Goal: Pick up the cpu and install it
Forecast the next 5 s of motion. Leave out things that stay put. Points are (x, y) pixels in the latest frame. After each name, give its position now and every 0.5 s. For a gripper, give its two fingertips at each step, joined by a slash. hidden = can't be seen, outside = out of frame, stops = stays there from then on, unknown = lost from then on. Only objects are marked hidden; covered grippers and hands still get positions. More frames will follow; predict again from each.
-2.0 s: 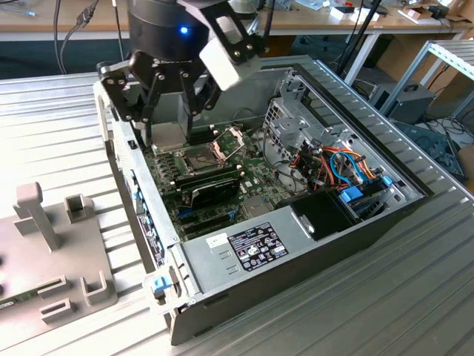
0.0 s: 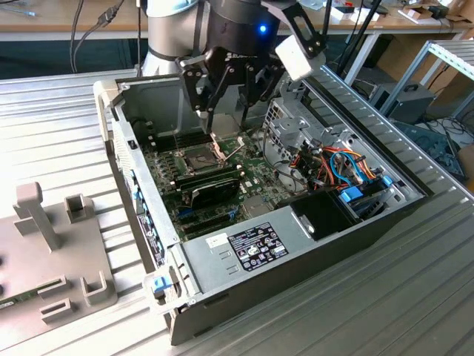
square silver CPU chip: (224, 126) (235, 125) (246, 123) (256, 121) (267, 120) (269, 120) (268, 122) (264, 123) (259, 122) (255, 120) (250, 117)
gripper: (235, 125)/(207, 130) (252, 121)/(225, 126) (262, 119)/(236, 124) (277, 115)/(253, 120) (278, 115)/(254, 120) (278, 115)/(254, 120) (277, 119)/(253, 124) (273, 120)/(249, 125) (268, 118)/(245, 123) (263, 116)/(240, 120) (257, 113)/(234, 117)

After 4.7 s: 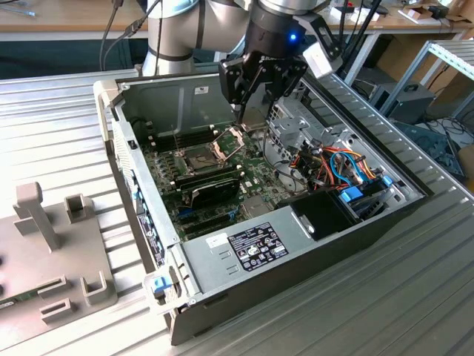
square silver CPU chip: (253, 119) (248, 116) (243, 113) (237, 110) (228, 106) (223, 103) (220, 101) stops
gripper: (261, 115)/(238, 119) (255, 111)/(232, 115) (251, 109)/(228, 113) (245, 106)/(223, 110) (237, 102)/(215, 106) (231, 99)/(208, 102) stops

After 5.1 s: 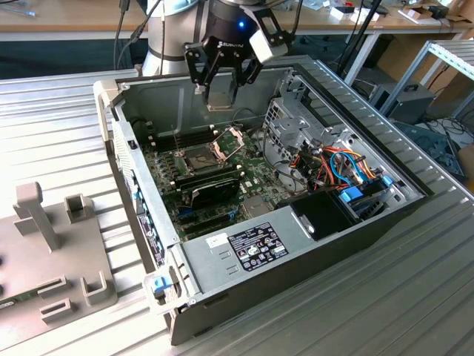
gripper: (230, 99)/(206, 101) (230, 100)/(206, 100) (230, 101)/(206, 100) (230, 102)/(205, 99) (229, 103)/(205, 99) (229, 104)/(205, 98) (229, 105)/(205, 98) (228, 106)/(205, 98) (228, 106)/(206, 97) stops

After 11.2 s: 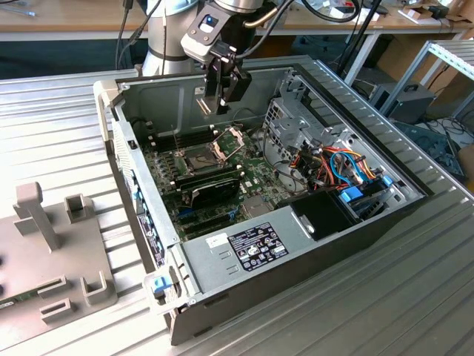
square silver CPU chip: (212, 104) (212, 105) (211, 106) (211, 108) (211, 110) (210, 111) (210, 112) (210, 113) stops
gripper: (221, 111)/(210, 96) (221, 111)/(210, 96) (221, 113)/(210, 98) (220, 115)/(210, 100) (220, 118)/(209, 103) (219, 119)/(209, 104) stops

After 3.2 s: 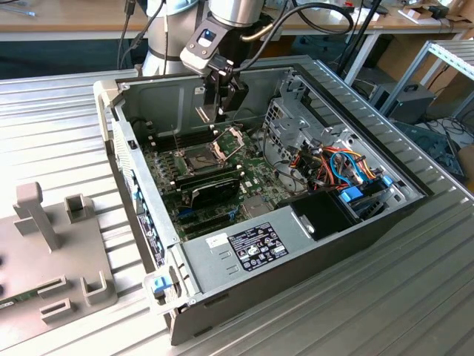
square silver CPU chip: (210, 112) (210, 113) (210, 114) (210, 115) (209, 117) (209, 120) (209, 122) (208, 125) (207, 129) (207, 134) (206, 138)
gripper: (219, 119)/(209, 105) (219, 120)/(209, 105) (219, 121)/(209, 106) (219, 122)/(209, 107) (219, 123)/(209, 108) (219, 125)/(209, 110) (218, 129)/(208, 114) (217, 133)/(208, 118) (217, 137)/(207, 122) (216, 140)/(207, 126) (215, 144)/(206, 130)

